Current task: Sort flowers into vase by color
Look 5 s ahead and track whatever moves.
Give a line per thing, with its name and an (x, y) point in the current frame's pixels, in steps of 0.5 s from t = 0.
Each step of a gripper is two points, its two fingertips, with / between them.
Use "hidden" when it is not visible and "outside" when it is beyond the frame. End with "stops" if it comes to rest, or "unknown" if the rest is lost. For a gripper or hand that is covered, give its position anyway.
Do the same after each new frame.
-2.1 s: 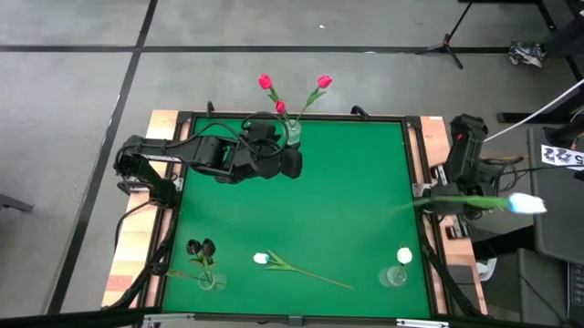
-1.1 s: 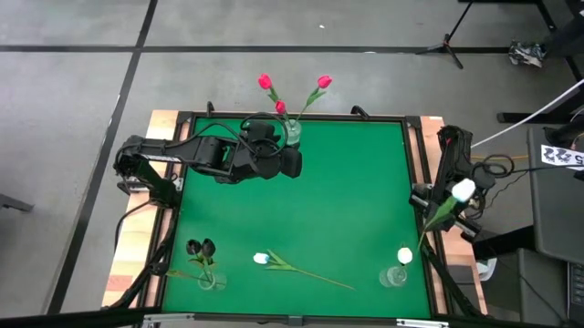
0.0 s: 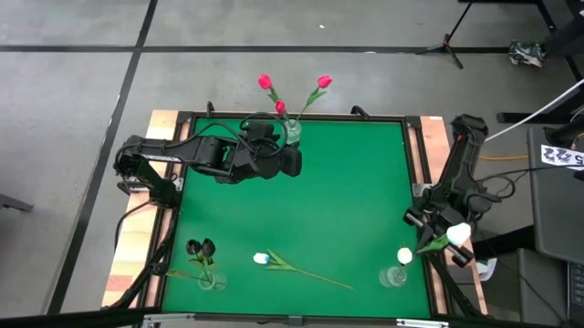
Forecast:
white tulip: (440, 242) (433, 253) (424, 248) (424, 250) (424, 252) (424, 254) (423, 256) (426, 257) (426, 256) stops
short white tulip: (401, 264) (401, 264) (401, 266) (401, 265) (401, 265) (401, 264) (401, 264) (412, 264) (412, 266) stops
robot's right gripper: (416, 257)/(416, 257) (412, 265)/(412, 265) (407, 259)/(407, 259) (408, 266)/(408, 266) (407, 267)/(406, 266) (412, 272)/(408, 268) (416, 278)/(408, 273) (427, 282)/(418, 279) (422, 277)/(414, 274) (420, 278)/(411, 274) (426, 280)/(408, 271)

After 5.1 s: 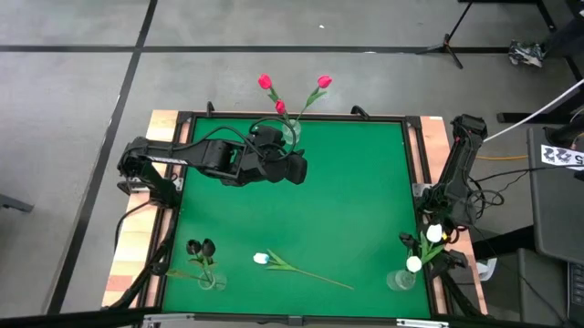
robot's left gripper: (286, 142)/(303, 151) (286, 142)/(304, 150) (286, 142)/(304, 151) (286, 142)/(304, 151) (287, 143)/(304, 153) (287, 146)/(304, 157) (289, 151)/(304, 165) (292, 160)/(305, 177) (293, 164)/(305, 181) (267, 161)/(279, 178) (253, 158)/(266, 175)
robot's right gripper: (429, 281)/(408, 272) (434, 285)/(414, 276) (436, 280)/(418, 272) (406, 260)/(394, 249) (388, 214)/(384, 203) (400, 178)/(397, 168) (420, 164)/(411, 151) (423, 185)/(417, 161) (398, 195)/(392, 171) (323, 241)/(319, 224) (293, 274)/(291, 259)

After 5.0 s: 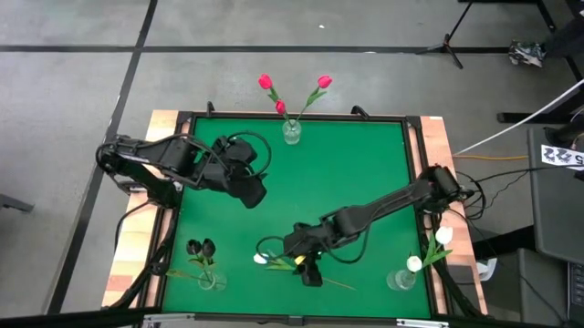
white tulip: (288, 267) (288, 267) (288, 267) (288, 267) (288, 265) (290, 257) (299, 236) (308, 215) (358, 177) (393, 211) (417, 224)
robot's right gripper: (293, 274)/(291, 259) (294, 279)/(293, 265) (291, 272)/(292, 258) (296, 274)/(296, 260) (296, 270)/(297, 260) (299, 265)/(299, 264) (297, 255)/(297, 255) (312, 223)/(312, 223) (361, 187)/(361, 187) (390, 217)/(390, 217) (411, 232)/(411, 232)

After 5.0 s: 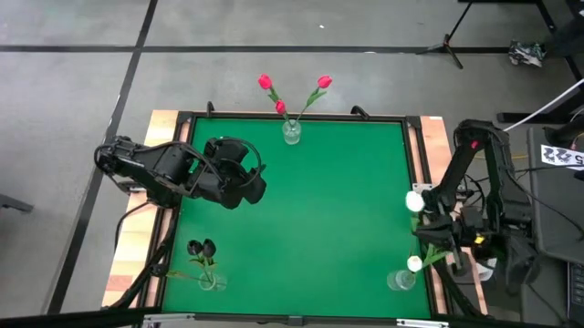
white tulip: (417, 224) (420, 231) (425, 233) (443, 237) (455, 249) (455, 250) (461, 259) (474, 276) (445, 269) (438, 254) (462, 247)
robot's right gripper: (411, 232)/(411, 232) (417, 242)/(416, 242) (419, 242)/(419, 242) (441, 243)/(441, 243) (449, 251)/(449, 251) (450, 250)/(450, 250) (458, 255)/(458, 255) (463, 275)/(463, 275) (437, 269)/(437, 269) (434, 254)/(434, 254) (459, 250)/(459, 250)

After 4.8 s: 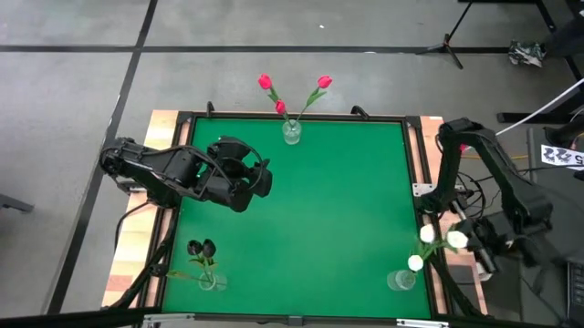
white tulip: (441, 244) (494, 251) (457, 250) (422, 245) (419, 258) (420, 264) (439, 264) (528, 261) (489, 259) (457, 202) (542, 215)
robot's right gripper: (441, 246)/(441, 246) (483, 251)/(483, 251) (457, 257)/(457, 257) (413, 249)/(413, 249) (416, 265)/(416, 265) (417, 264)/(417, 264) (422, 264)/(422, 264) (528, 261)/(528, 261) (478, 259)/(478, 259) (436, 205)/(436, 205) outside

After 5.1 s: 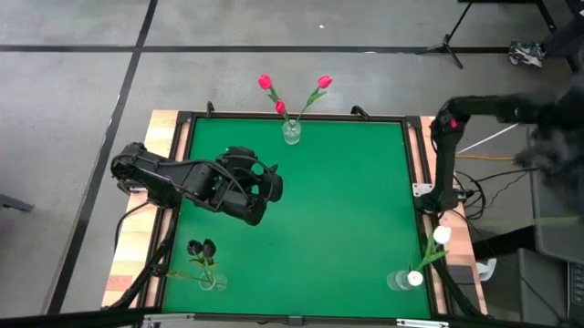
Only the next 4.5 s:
white tulip: (429, 254) (422, 251) (423, 251) (418, 253) (424, 251) (423, 251) (421, 252) (418, 254) (415, 259) (413, 258)
white tulip: (564, 221) (545, 230) (459, 225) (433, 234) (443, 246) (443, 254) (436, 258) (432, 262) (423, 266) (420, 267)
robot's right gripper: outside (529, 244)/(529, 244) (452, 239)/(452, 239) (426, 247)/(426, 247) (438, 257)/(438, 257) (442, 263)/(442, 263) (430, 265)/(430, 265) (428, 270)/(428, 270) (421, 274)/(421, 274) (419, 275)/(418, 274)

